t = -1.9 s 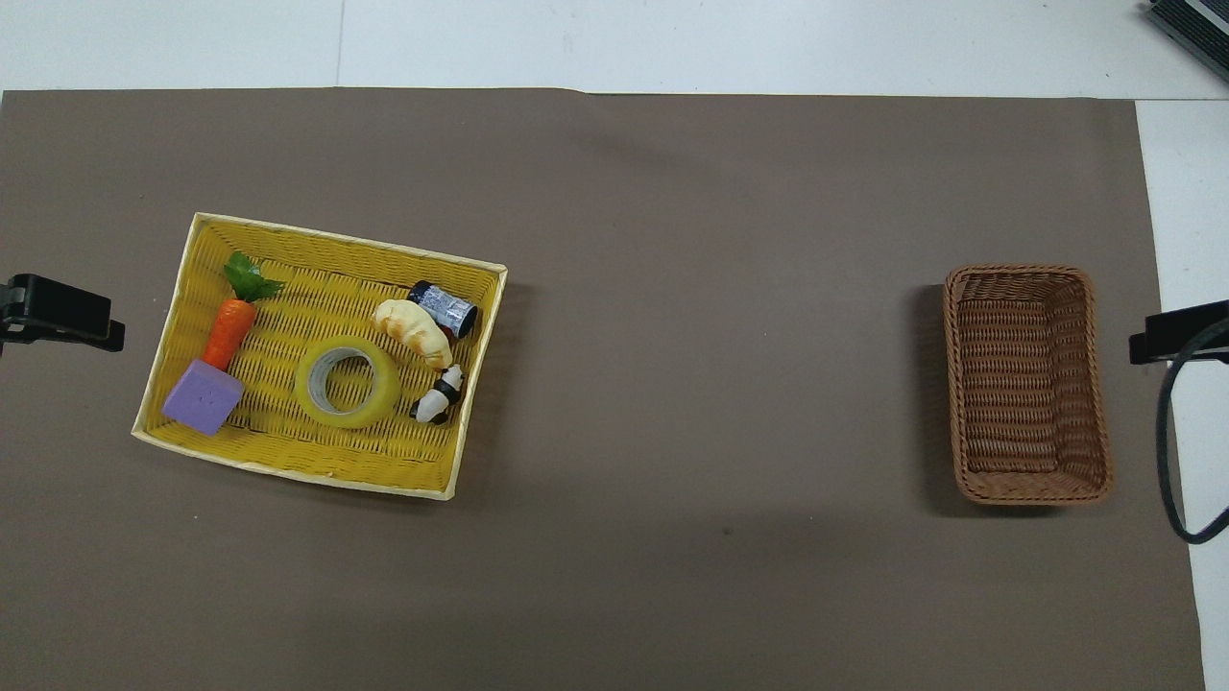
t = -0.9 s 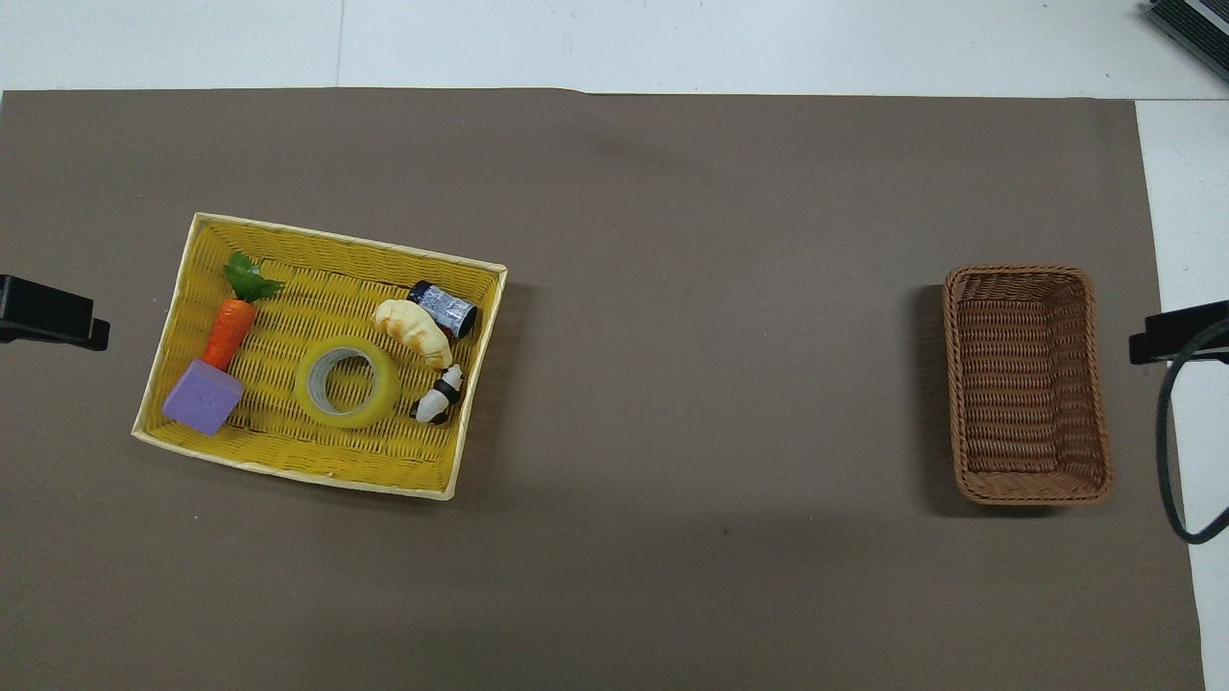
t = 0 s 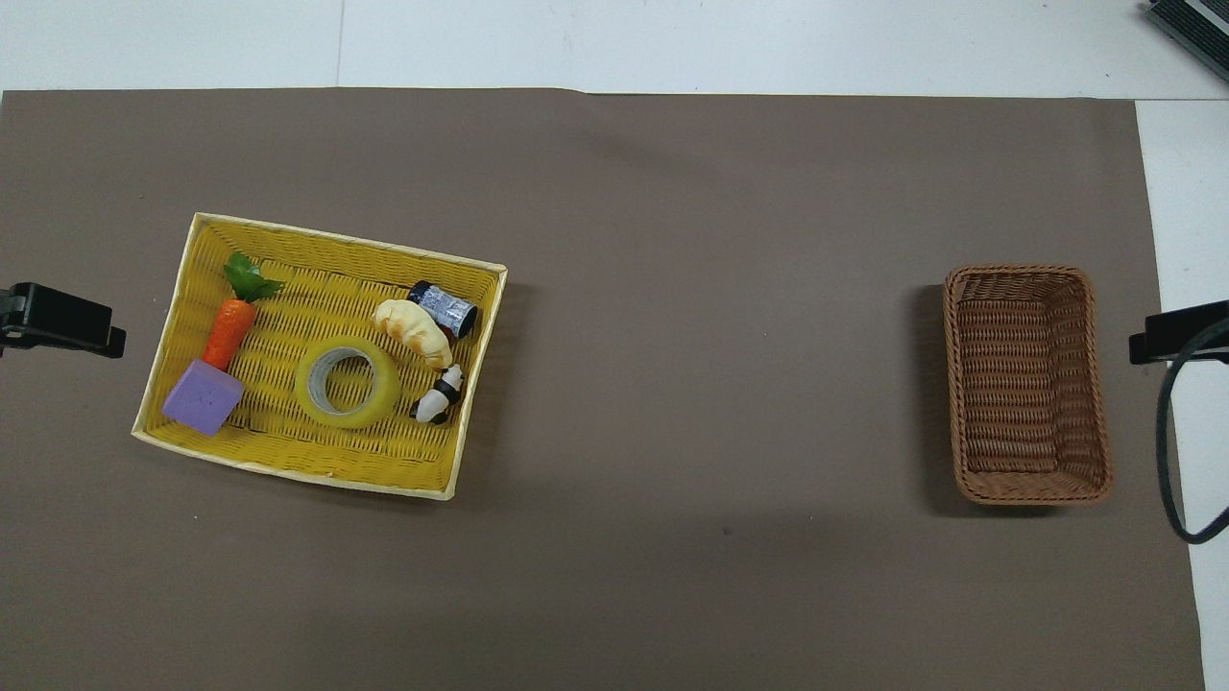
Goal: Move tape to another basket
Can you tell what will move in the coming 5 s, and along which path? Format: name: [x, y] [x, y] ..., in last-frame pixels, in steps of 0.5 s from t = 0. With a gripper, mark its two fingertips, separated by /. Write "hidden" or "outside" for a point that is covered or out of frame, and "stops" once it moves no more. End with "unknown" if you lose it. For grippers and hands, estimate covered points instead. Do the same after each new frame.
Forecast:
yellow tape roll: [348, 382] [348, 382] [348, 382] [348, 382] [348, 382] [348, 382] [346, 387] [321, 366] [334, 347] [465, 369] [628, 395]
robot's left gripper: [111, 342]/outside [148, 343]/[41, 345] [206, 342]/[113, 344] [264, 356]/[181, 356] [315, 378]/[241, 381] [329, 387]/[281, 391] [319, 393]/[303, 395] [288, 369]/[270, 370] [295, 348]/[277, 351] [431, 372]/[414, 374] [606, 400]/[590, 402]
robot's right gripper: outside/[1140, 349] outside/[1140, 349] outside/[1140, 349] outside/[1140, 349] outside/[1140, 349] outside/[1137, 349] outside/[1148, 348] outside/[1140, 349] [1122, 353]/[1017, 357] [947, 346]/[858, 357] [821, 384]/[747, 373]

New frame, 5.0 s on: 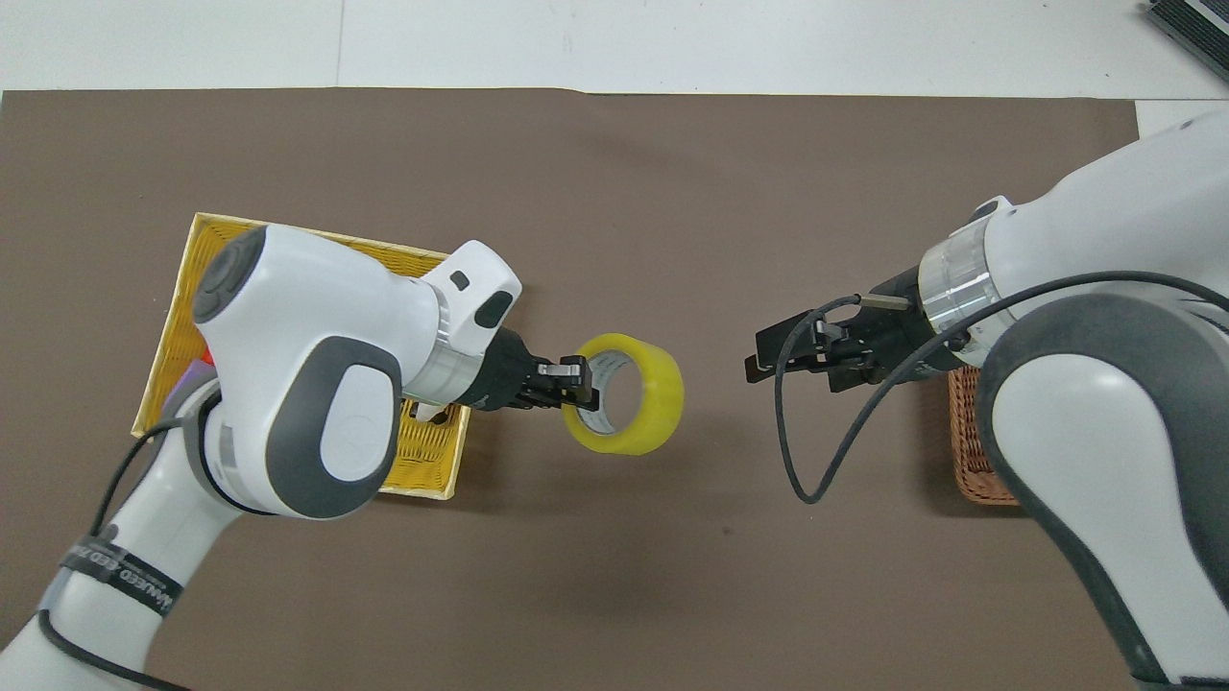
yellow tape roll: [622, 393] [689, 407] [738, 414] [743, 405] [780, 385] [864, 353] [960, 337] [1020, 364] [1020, 376] stops
robot's left gripper: [592, 397]/[576, 399] [685, 411]/[669, 413] [707, 418]/[690, 421] [710, 404]/[694, 408] [723, 397]/[700, 402] [738, 360]/[675, 389] [609, 299]/[557, 337] [419, 293]/[360, 321] [223, 301]/[138, 310] [98, 318]/outside [87, 326]/outside
robot's right gripper: [828, 380]/[753, 370] [786, 408]/[721, 390] [789, 402]/[728, 381] [777, 405]/[726, 389] [760, 395]/[756, 394] [853, 359]/[853, 359] [964, 336]/[964, 336] [1009, 365]/[1009, 365] [1013, 377]/[1012, 376] [1032, 376]/[1003, 371] [1072, 342]/[1030, 338]

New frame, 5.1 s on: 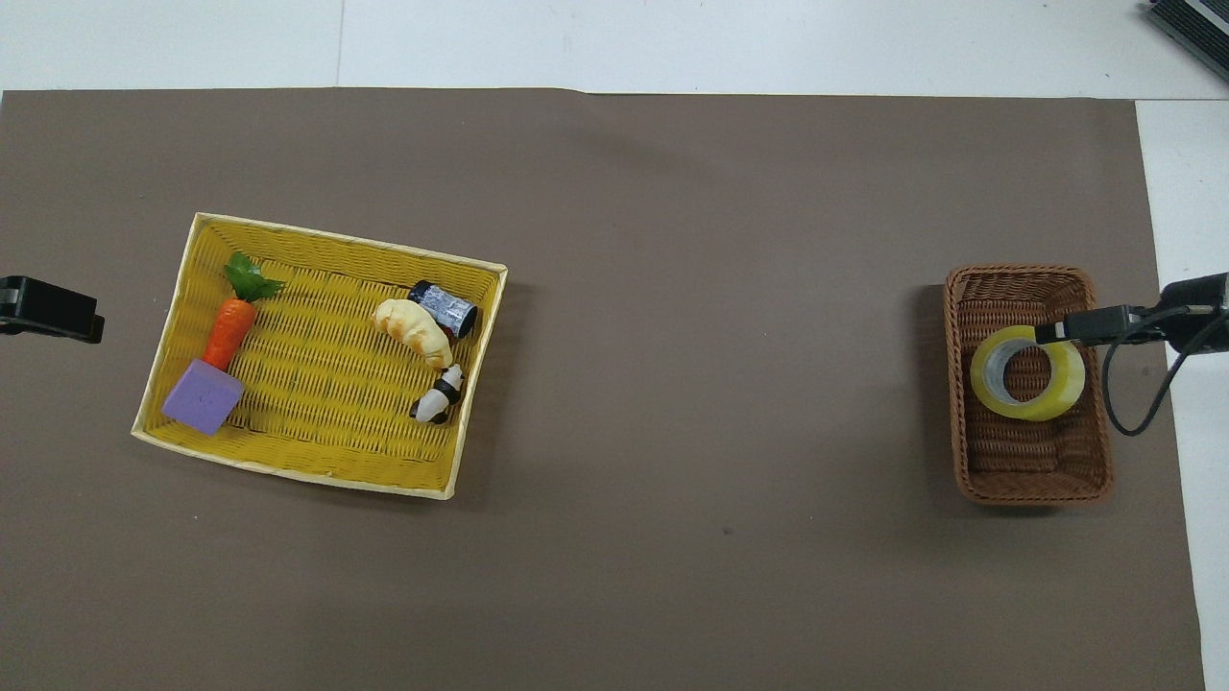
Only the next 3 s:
robot's right gripper: [1082, 336]/[1038, 333] [1101, 301]/[1035, 305] [1085, 313]/[1001, 309] [1203, 337]/[1098, 330] outside/[1179, 339] outside/[1150, 353] outside/[1128, 359]

